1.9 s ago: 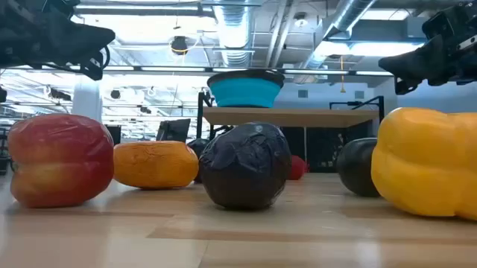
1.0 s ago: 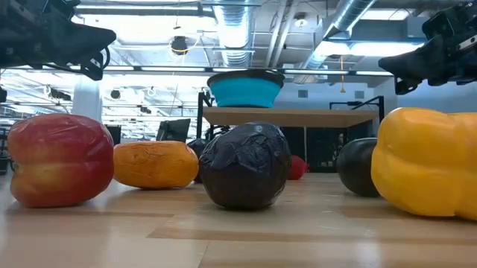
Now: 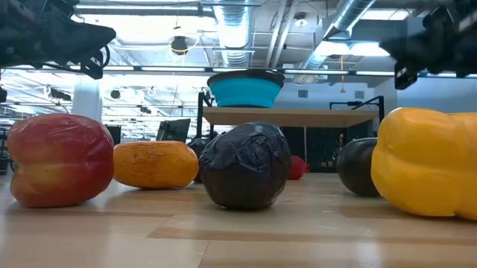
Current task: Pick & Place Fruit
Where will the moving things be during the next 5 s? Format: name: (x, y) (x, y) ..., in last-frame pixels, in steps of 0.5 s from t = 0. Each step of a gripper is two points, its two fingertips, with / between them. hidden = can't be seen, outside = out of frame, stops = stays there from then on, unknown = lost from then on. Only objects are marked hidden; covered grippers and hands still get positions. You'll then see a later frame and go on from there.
smooth dark avocado: (366, 167) (366, 167) (366, 167) (366, 167) (366, 167) (366, 167) (338, 118) (293, 36) (255, 41) hidden hidden
yellow bell pepper: (437, 163) (437, 163) (437, 163) (435, 163) (429, 163) (423, 162) stops
robot's left gripper: (115, 35)/(114, 35) (115, 34)/(114, 33) (115, 31)/(114, 30) (114, 29)/(114, 29) (114, 28)/(114, 28) (114, 27)/(114, 26) (114, 26)/(114, 26) (114, 23)/(113, 23) (119, 36)/(119, 36) (124, 42)/(124, 41) (125, 41)/(124, 40)
robot's right gripper: (380, 42)/(380, 42) (364, 43)/(364, 43) (342, 69)/(339, 83) (446, 160)/(417, 178) (396, 180)/(376, 182) (353, 189)/(346, 190) (341, 139)/(338, 151) (287, 14)/(290, 40) (235, 27)/(244, 37) (234, 91)/(244, 96) (233, 90)/(244, 95)

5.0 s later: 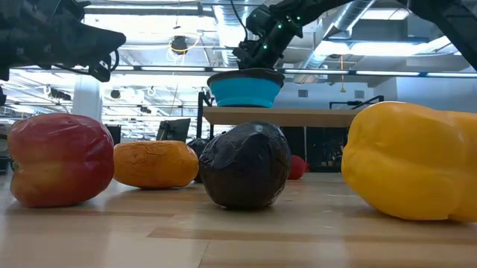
yellow bell pepper: (420, 162) (420, 162) (420, 162) (420, 162) (420, 162) (421, 161) (409, 161) (408, 161) (382, 117) (297, 58) (248, 55)
robot's right gripper: (233, 90)/(244, 95) (234, 77)/(244, 81) (246, 15)/(254, 20) (329, 5)/(318, 34) (426, 62)/(419, 110) (410, 78)/outside (357, 136)/(428, 166) (348, 176)/(404, 193) (359, 160)/(403, 175) (248, 32)/(270, 47) (227, 55)/(244, 64)

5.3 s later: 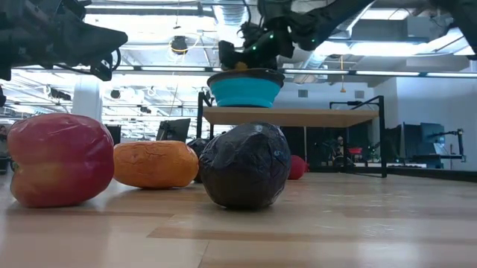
small red fruit: (294, 167) (294, 167) (294, 167) (294, 167) (294, 167) (294, 167) (294, 167) (294, 167) (284, 119) (268, 38) hidden
robot's left gripper: (127, 40)/(127, 39) (127, 39)/(127, 38) (127, 39)/(126, 38) (127, 39)/(127, 38) (127, 31)/(126, 31) (149, 54)/(149, 53) (161, 65)/(161, 65) stops
robot's right gripper: (221, 67)/(239, 72) (224, 81)/(242, 84) (222, 86)/(243, 88) (229, 68)/(249, 68) (253, 35)/(267, 38) (330, 108)/(335, 117) (309, 163)/(313, 166) (283, 173)/(283, 176) (289, 160)/(290, 168) (260, 43)/(265, 47) (252, 76)/(256, 71)

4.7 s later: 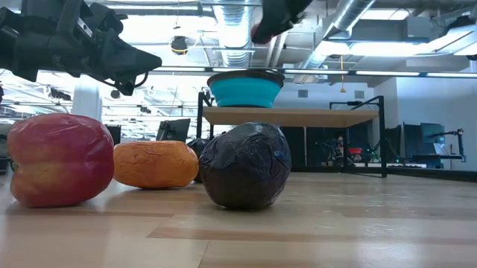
robot's left gripper: (161, 62)/(161, 62) (161, 62)/(161, 62) (161, 62)/(161, 62) (161, 62)/(161, 62) (161, 62)/(161, 62) (161, 62)/(161, 62) (170, 78)/(169, 76) (97, 95)/(48, 82) (73, 125)/outside (95, 159)/(33, 175) (104, 150)/(47, 162)
robot's right gripper: (252, 42)/(258, 42) (253, 83)/(256, 77) (253, 82)/(257, 77) (253, 83)/(259, 77) (251, 27)/(258, 27) (281, 70)/(286, 71) (322, 128)/(334, 133) (302, 118)/(315, 124) (298, 117)/(311, 123) stops

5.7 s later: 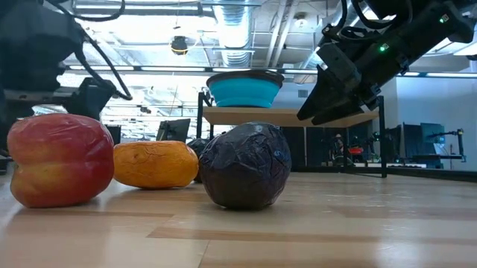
robot's left gripper: (101, 147)/(39, 158) (102, 157)/(46, 172) (119, 121)/(78, 127) (199, 24)/(201, 16) (250, 53)/(258, 45) (251, 74)/(261, 68) (251, 78)/(262, 71) (239, 35)/(246, 27) (189, 25)/(182, 13) (159, 99)/(131, 92) (162, 135)/(126, 127)
robot's right gripper: (298, 117)/(312, 123) (298, 117)/(312, 123) (298, 117)/(312, 123) (298, 118)/(311, 123) (296, 118)/(311, 124) (296, 118)/(311, 124) (296, 118)/(310, 123) (296, 117)/(310, 123) (293, 113)/(308, 120) (289, 109)/(303, 116) (288, 108)/(303, 115)

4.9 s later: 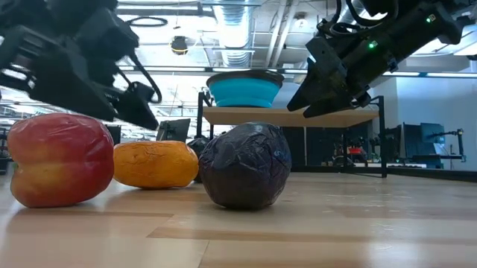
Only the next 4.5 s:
oblong orange fruit: (155, 165) (156, 165) (158, 158) (160, 141) (170, 83) (216, 25) (249, 56) (255, 71) (255, 75) (255, 75)
robot's left gripper: (156, 128)/(118, 120) (166, 160)/(130, 157) (162, 158)/(138, 156) (159, 156)/(136, 153) (168, 94)/(149, 82) (214, 15)/(216, 7) (246, 56)/(250, 55) (246, 67)/(252, 66) (246, 55)/(252, 52) (220, 5)/outside

